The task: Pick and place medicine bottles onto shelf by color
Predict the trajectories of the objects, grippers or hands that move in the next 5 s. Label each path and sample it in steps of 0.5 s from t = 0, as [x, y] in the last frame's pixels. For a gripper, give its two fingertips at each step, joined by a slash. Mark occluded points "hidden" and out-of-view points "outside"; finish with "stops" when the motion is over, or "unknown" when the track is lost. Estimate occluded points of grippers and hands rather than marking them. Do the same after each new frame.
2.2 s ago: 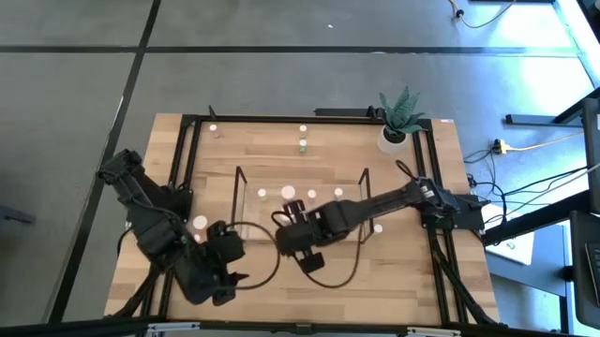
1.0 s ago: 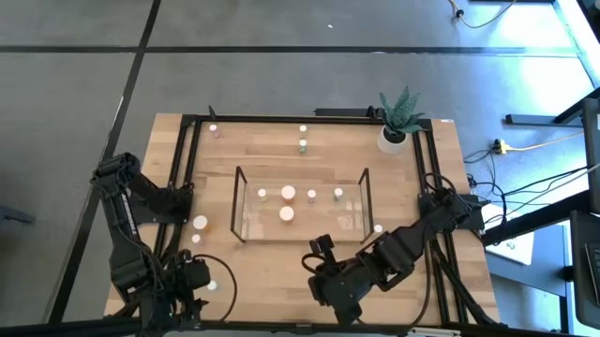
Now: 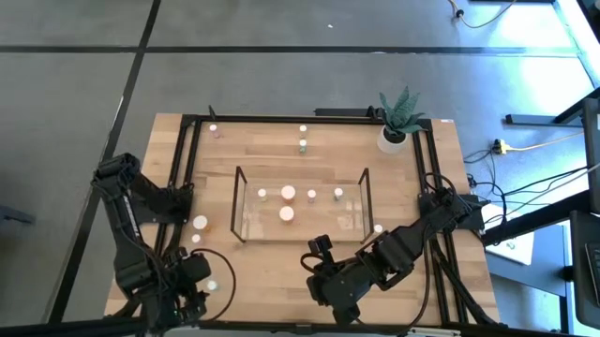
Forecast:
robot's left gripper: [202, 276]/[209, 294] [210, 279]/[217, 296] [209, 277]/[217, 293] [210, 278]/[217, 294] [213, 274]/[220, 287] [210, 276]/[217, 289] [210, 276]/[217, 289] [211, 279]/[215, 286] [212, 280]/[215, 286] [218, 284]/[221, 290] [246, 282]/[248, 289]
robot's right gripper: [309, 284]/[309, 282] [309, 284]/[309, 282] [309, 284]/[309, 282] [309, 284]/[309, 282] [309, 284]/[309, 283] [309, 284]/[309, 282] [309, 284]/[309, 282] [309, 284]/[309, 283] [309, 284]/[309, 282] [311, 293]/[311, 292] [330, 291]/[329, 289]

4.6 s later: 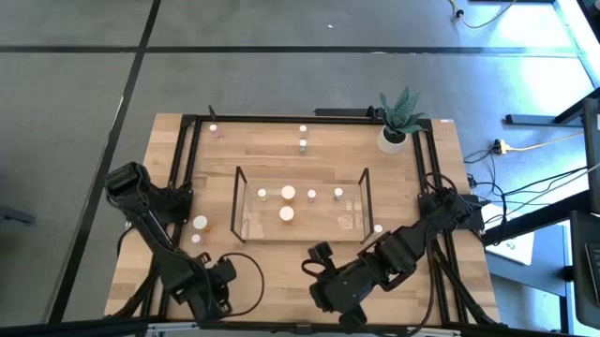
robot's left gripper: [222, 285]/[225, 292] [252, 277]/[254, 284] [277, 248]/[278, 255] [293, 228]/[294, 236] [296, 236]/[296, 243] [298, 258]/[297, 265] [296, 263]/[295, 270] [295, 264]/[294, 270] [289, 262]/[288, 269] [291, 259]/[291, 266] [281, 262]/[281, 269]
robot's right gripper: [313, 295]/[312, 294] [334, 289]/[334, 287] [356, 265]/[355, 263] [356, 251]/[356, 249] [352, 253]/[352, 252] [356, 264]/[355, 262] [361, 265]/[360, 264] stops

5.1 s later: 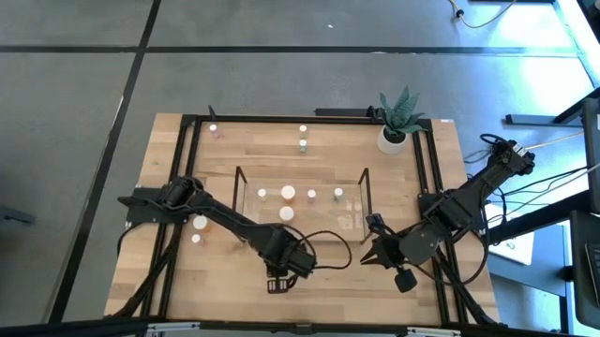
robot's left gripper: [277, 262]/[277, 269] [260, 273]/[260, 280] [260, 273]/[260, 280] [260, 272]/[261, 282] [262, 269]/[263, 282] [263, 267]/[264, 282] [252, 287]/[254, 302] [240, 299]/[246, 314] [229, 309]/[236, 324] [226, 313]/[233, 328] [225, 314]/[232, 329]
robot's right gripper: [362, 264]/[361, 262] [362, 264]/[361, 263] [361, 265]/[361, 263] [361, 265]/[361, 263] [361, 265]/[361, 263] [361, 265]/[360, 263] [361, 265]/[360, 264] [359, 267]/[359, 265] [348, 267]/[347, 266] [325, 274]/[324, 273] [296, 284]/[295, 282]

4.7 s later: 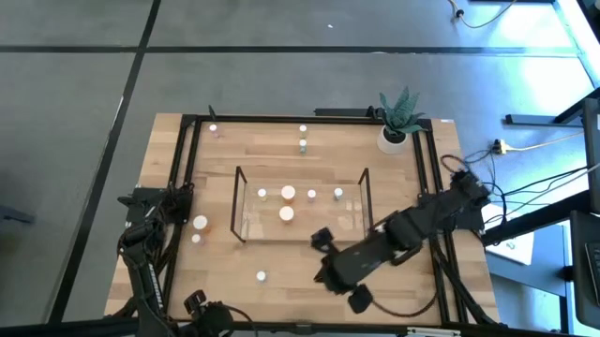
robot's left gripper: [226, 313]/[233, 328] [223, 316]/[230, 332] [216, 322]/outside stops
robot's right gripper: [317, 282]/[316, 281] [285, 284]/[284, 282] [274, 283]/[273, 282] [273, 284]/[273, 282] [274, 290]/[267, 276] [265, 298]/[256, 284] [258, 286]/[252, 272] [261, 286]/[255, 273] stops

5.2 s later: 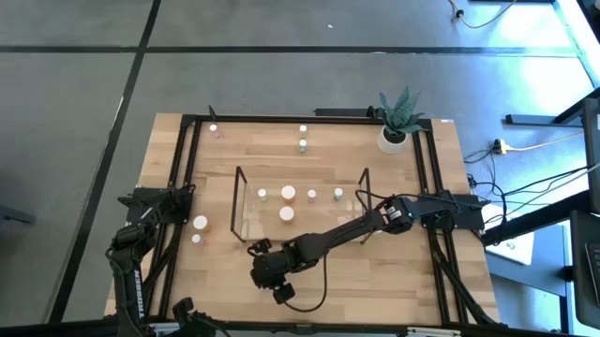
robot's left gripper: [216, 322]/outside [216, 322]/outside [216, 322]/outside [222, 318]/[227, 334] [238, 306]/[242, 322] [251, 294]/[255, 310] [266, 273]/[271, 289] [268, 264]/[273, 280] stops
robot's right gripper: [261, 280]/[258, 272] [261, 281]/[258, 273] [265, 289]/[262, 281] [289, 272]/[286, 262] [308, 248]/[307, 238] [335, 226]/[336, 217] [334, 218]/[337, 209] [330, 215]/[333, 207] [331, 221]/[332, 213] [334, 218]/[336, 210] [335, 217]/[336, 209]

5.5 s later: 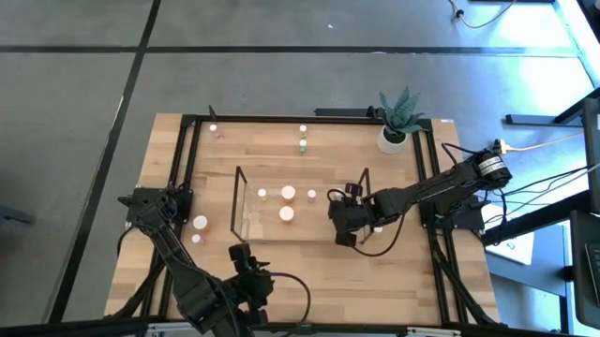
robot's right gripper: [334, 218]/[336, 209] [334, 219]/[336, 207] [334, 219]/[336, 207] [330, 218]/[331, 206] [334, 221]/[335, 207] [357, 231]/[357, 217] [389, 239]/[389, 225] [390, 239]/[390, 227] [389, 239]/[390, 227] [387, 238]/[387, 221] [390, 234]/[390, 218]

